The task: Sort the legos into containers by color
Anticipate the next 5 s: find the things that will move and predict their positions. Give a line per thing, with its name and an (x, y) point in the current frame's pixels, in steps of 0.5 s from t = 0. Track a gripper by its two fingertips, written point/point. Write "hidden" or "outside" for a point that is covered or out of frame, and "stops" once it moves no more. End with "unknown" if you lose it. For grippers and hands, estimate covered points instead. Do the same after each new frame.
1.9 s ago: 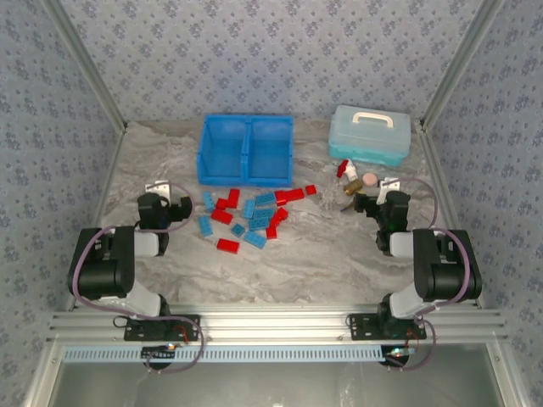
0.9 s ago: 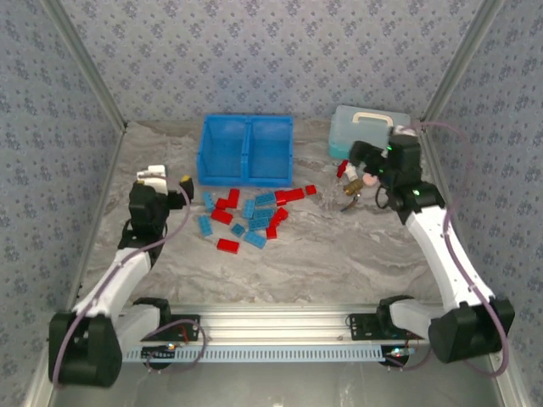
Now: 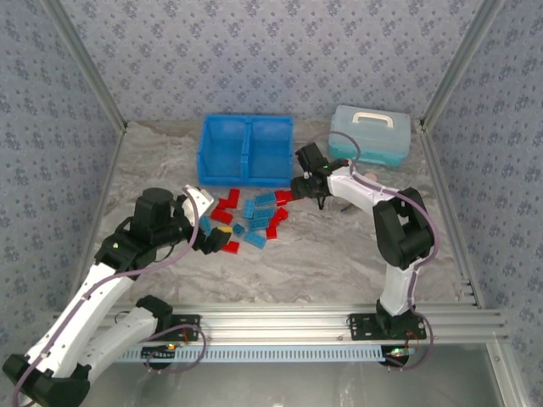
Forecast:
small red brick: hidden (311, 190) (311, 190) (313, 191) hidden hidden hidden (263, 168) stops
robot's right gripper: (298, 191)/(319, 189) (308, 186)/(323, 184) (305, 187)/(319, 185) (307, 190)/(321, 188) (312, 192)/(321, 191) (286, 157)/(296, 156) (260, 151)/(269, 150) (258, 151)/(273, 149) (301, 173)/(322, 178) (290, 197)/(315, 206) (296, 197)/(311, 204)

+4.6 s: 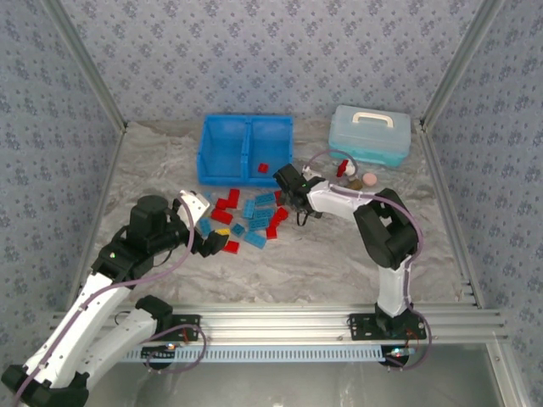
long red brick: hidden (300, 203) hidden hidden (277, 168) hidden (279, 168) hidden hidden hidden hidden
robot's right gripper: (290, 197)/(314, 206) (298, 198)/(310, 204) (298, 176)/(307, 179) (259, 136)/(269, 137) (260, 155)/(272, 156) (261, 152)/(277, 152) (269, 216)/(286, 213) (265, 230)/(280, 228) (268, 231)/(278, 230) (263, 185)/(273, 184) (260, 144)/(268, 144)

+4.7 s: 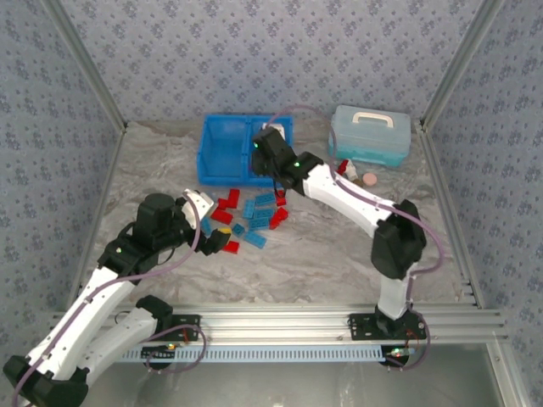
robot's right gripper: (259, 158)/(268, 158) (261, 144)/(269, 144) (258, 150)/(272, 150) (267, 157)/(283, 157) (278, 208)/(293, 213) (269, 216)/(281, 220) (276, 223)/(285, 226) (282, 213)/(289, 214) (265, 146)/(272, 146) (267, 132)/(273, 132) (264, 136)/(274, 137)

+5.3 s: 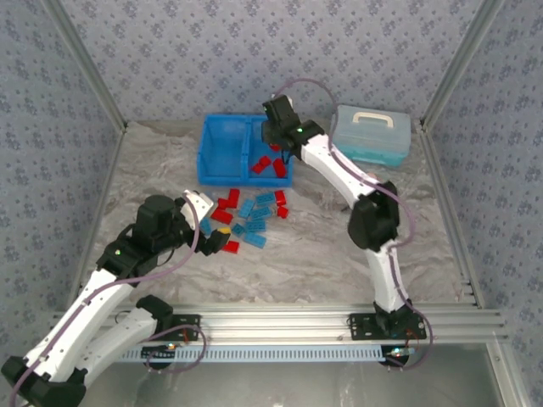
small red brick: (283, 212) (283, 212) (283, 212) hidden hidden hidden hidden hidden (263, 149) stops
robot's right gripper: (268, 131)/(280, 131) (283, 192)/(297, 187) (275, 209)/(291, 200) (277, 211)/(286, 206) (278, 219)/(286, 215) (273, 191)/(280, 188) (265, 134)/(272, 133) (259, 134)/(266, 134) (257, 132)/(267, 132) (276, 158)/(288, 156) (279, 205)/(293, 201)

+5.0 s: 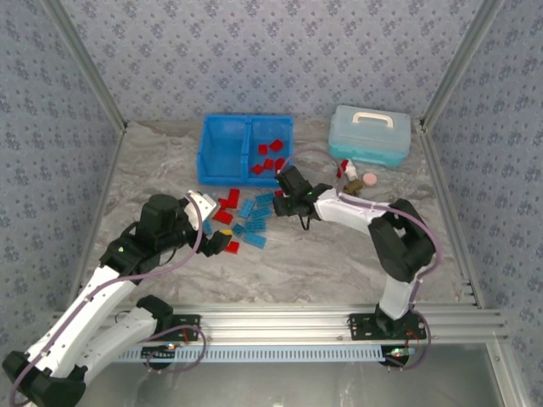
small red brick: (280, 198) (280, 198) hidden hidden hidden hidden hidden hidden (259, 155) stops
robot's left gripper: (205, 209)/(229, 231) (205, 209)/(229, 231) (205, 209)/(229, 231) (205, 209)/(229, 231) (205, 209)/(229, 231) (203, 208)/(228, 230) (203, 208)/(228, 230) (203, 208)/(227, 230) (206, 218)/(234, 229) (206, 243)/(236, 245) (213, 245)/(239, 250)
robot's right gripper: (280, 205)/(293, 201) (276, 203)/(290, 200) (271, 202)/(286, 199) (276, 201)/(284, 199) (276, 181)/(285, 179) (259, 136)/(268, 136) (261, 150)/(269, 152) (255, 145)/(268, 150) (266, 157)/(289, 156) (277, 188)/(306, 185) (280, 188)/(309, 185)

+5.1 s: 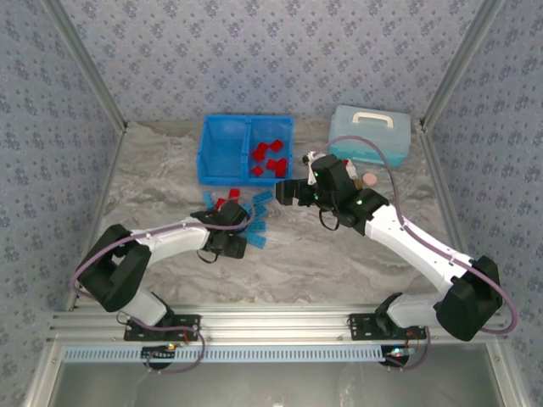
robot's left gripper: (216, 245)/(237, 250) (224, 237)/(241, 241) (242, 177)/(261, 181) (263, 145)/(279, 147) (265, 144)/(282, 148) (265, 139)/(289, 145) (229, 154)/(257, 156) (211, 212)/(233, 197) (216, 220)/(230, 205) (219, 223)/(229, 212) (218, 223)/(225, 216)
robot's right gripper: (280, 188)/(309, 185) (281, 189)/(310, 186) (285, 185)/(315, 184) (294, 184)/(325, 184) (313, 186)/(344, 188) (313, 187)/(344, 188) (310, 188)/(340, 190) (303, 192)/(333, 193) stops

